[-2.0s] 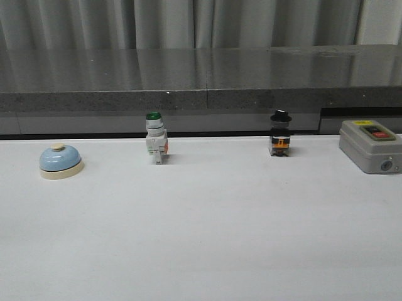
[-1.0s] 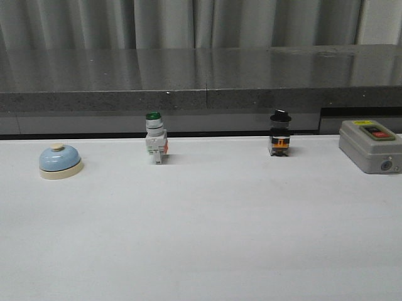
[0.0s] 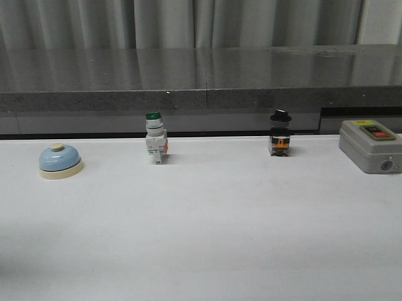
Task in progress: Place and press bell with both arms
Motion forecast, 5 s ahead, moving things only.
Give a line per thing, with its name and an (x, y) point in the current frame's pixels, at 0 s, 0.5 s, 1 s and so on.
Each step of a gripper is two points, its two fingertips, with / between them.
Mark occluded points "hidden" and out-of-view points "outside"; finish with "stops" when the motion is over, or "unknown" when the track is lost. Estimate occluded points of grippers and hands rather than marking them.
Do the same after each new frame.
blue bell with cream base: (61, 162) (61, 162) (61, 162) (61, 162) (57, 148) (52, 131) (47, 114) (97, 86) (181, 128) (209, 176) (209, 184)
left gripper: outside outside (4, 91)/(27, 91) (24, 124)/(73, 124) (26, 127)/(77, 127) (24, 122)/(72, 123) (22, 118)/(67, 118) (74, 91)/(117, 94) (162, 131)/(201, 139) (192, 178)/(228, 190) (192, 185)/(228, 198)

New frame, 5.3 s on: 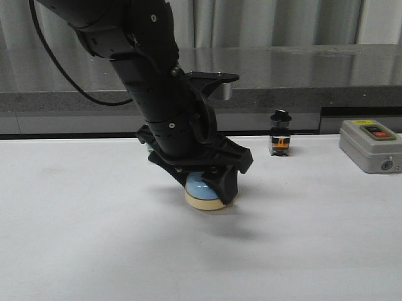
left gripper: (191, 190)/(227, 203) (186, 188)/(228, 203) (188, 115)/(236, 124) outside outside outside outside outside outside outside outside

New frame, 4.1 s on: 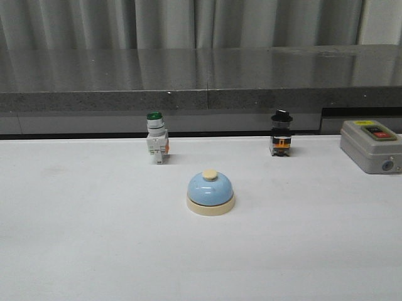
right gripper: outside outside outside outside outside outside outside (316, 92)/(322, 95) (231, 132)/(237, 134) (212, 164)/(217, 165) (211, 172)/(216, 174)

